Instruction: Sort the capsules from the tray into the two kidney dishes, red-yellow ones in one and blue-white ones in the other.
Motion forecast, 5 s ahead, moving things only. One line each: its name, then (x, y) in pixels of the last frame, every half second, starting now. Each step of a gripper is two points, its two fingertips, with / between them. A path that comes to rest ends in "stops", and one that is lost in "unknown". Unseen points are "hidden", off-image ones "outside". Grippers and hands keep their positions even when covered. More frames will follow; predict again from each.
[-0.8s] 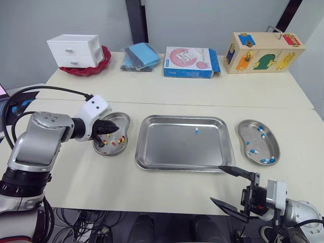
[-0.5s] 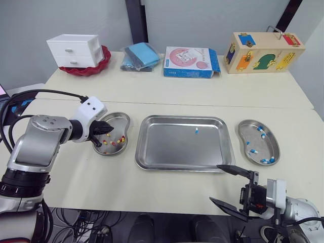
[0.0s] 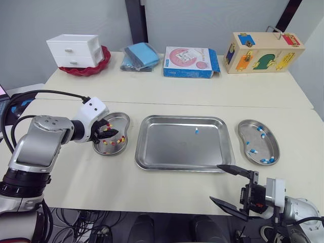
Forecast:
red-yellow capsule: (109, 125) (116, 126) (115, 127) (116, 127) (116, 126) (116, 126) (116, 126) (116, 126) (115, 126) stops
left gripper: (118, 132)/(109, 122) (121, 136)/(107, 122) (113, 141)/(97, 127) (83, 157)/(67, 143) (94, 168)/(77, 151) (116, 178)/(98, 158) (137, 188)/(120, 164) (142, 191)/(125, 165) (142, 193)/(126, 165) (144, 194)/(128, 165) (151, 196)/(138, 164)
right gripper: (210, 196)/(217, 166) (210, 195)/(217, 165) (225, 191)/(233, 165) (267, 184)/(275, 164) (252, 170)/(261, 154) (222, 155)/(232, 142) (193, 140)/(202, 130) (196, 134)/(203, 127) (207, 130)/(211, 126) (220, 127)/(222, 125) (243, 131)/(246, 130)

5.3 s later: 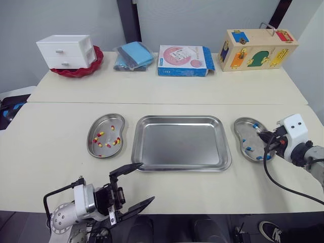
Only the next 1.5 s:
left gripper: (155, 196)/(143, 164) (158, 194)/(146, 161) (159, 190)/(146, 158) (159, 185)/(144, 155)
right gripper: (257, 134)/(260, 132) (255, 136)/(263, 132) (253, 137)/(266, 132) (251, 139)/(269, 131)

